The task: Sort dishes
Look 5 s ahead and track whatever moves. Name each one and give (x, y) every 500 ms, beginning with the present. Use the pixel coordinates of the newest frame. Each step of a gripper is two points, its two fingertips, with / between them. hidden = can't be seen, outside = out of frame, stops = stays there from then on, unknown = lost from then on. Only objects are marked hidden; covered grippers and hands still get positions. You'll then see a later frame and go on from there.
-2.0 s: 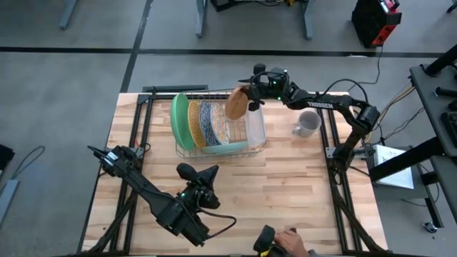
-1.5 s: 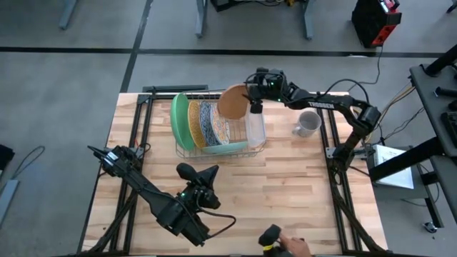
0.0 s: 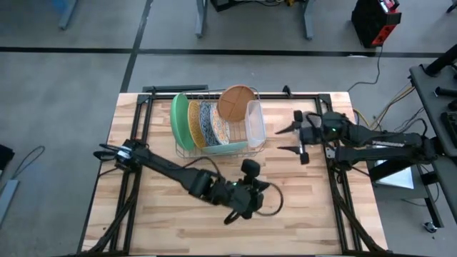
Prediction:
left gripper: (269, 183)/(270, 185) (267, 179)/(267, 180) (264, 174)/(264, 176) (236, 161)/(236, 163) (202, 145)/(202, 147) (187, 138)/(187, 141) (181, 126)/(181, 128) (174, 118)/(176, 119) (154, 89)/(156, 90) (142, 88)/(144, 89) (136, 85)/(138, 86)
right gripper: (275, 133)/(277, 148) (279, 141)/(282, 154) (283, 148)/(286, 160) (285, 151)/(288, 163) (286, 152)/(290, 164) (295, 153)/(298, 165) (293, 159)/(298, 171) stops

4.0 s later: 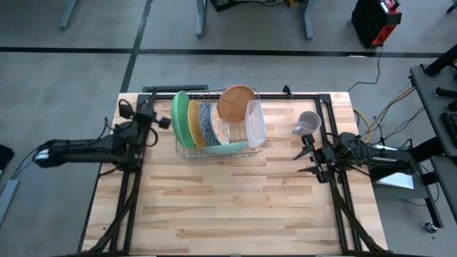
left gripper: (154, 89)/(156, 90) (142, 88)/(144, 89) (136, 85)/(138, 86) stops

